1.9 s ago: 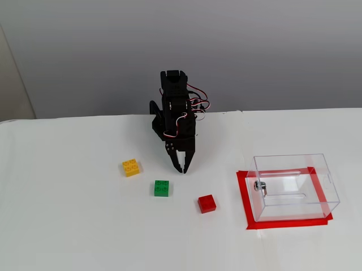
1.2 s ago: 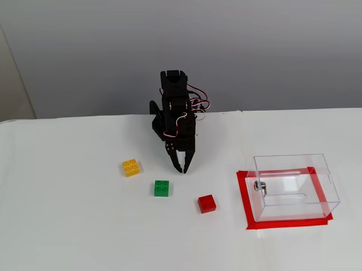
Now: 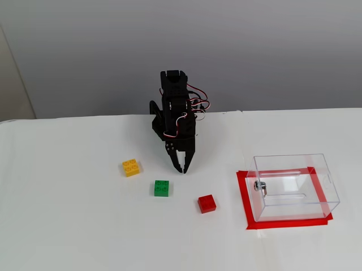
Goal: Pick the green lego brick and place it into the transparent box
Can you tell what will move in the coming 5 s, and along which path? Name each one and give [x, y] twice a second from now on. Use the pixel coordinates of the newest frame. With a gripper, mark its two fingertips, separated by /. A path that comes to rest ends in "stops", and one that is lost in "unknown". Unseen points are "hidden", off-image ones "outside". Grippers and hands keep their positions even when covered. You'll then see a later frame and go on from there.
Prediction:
black robot gripper: [182, 172]/[184, 173] [182, 172]/[184, 173] [182, 171]/[185, 172] [183, 167]/[186, 168] [176, 167]/[180, 168] [165, 172]/[169, 173] [156, 176]/[167, 177] [149, 178]/[173, 178] [147, 182]/[174, 181] [145, 185]/[174, 184] [144, 190]/[173, 189]

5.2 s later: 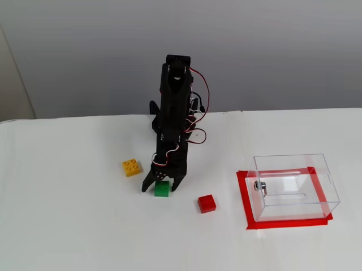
green lego brick: [162, 189] [162, 189] [160, 189] [156, 183] [175, 159] [203, 155] [231, 152] [261, 157] [284, 166] [288, 178] [281, 192]
black robot gripper: [144, 191]/[173, 191] [152, 193]/[173, 191] [150, 192]/[168, 191] [145, 187]/[165, 189] [166, 165]/[186, 165] [195, 163]/[212, 158] [224, 161]/[239, 151] [255, 167]/[267, 154] [279, 177]/[290, 163] [283, 185]/[297, 168] [274, 184]/[291, 166]

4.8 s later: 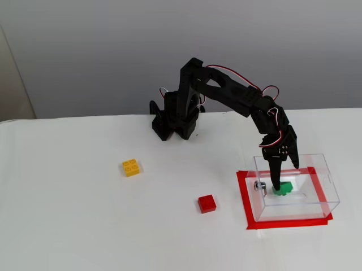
green lego brick: [283, 189] [279, 196] [275, 204] [273, 207] stops
black robot gripper: [277, 190]/[297, 168] [269, 176]/[282, 163] [262, 162]/[268, 158] [233, 157]/[236, 156] [201, 158]/[205, 158] [188, 163]/[191, 164] [183, 169]/[186, 170] [178, 175]/[181, 176] [179, 173]/[182, 173] stops

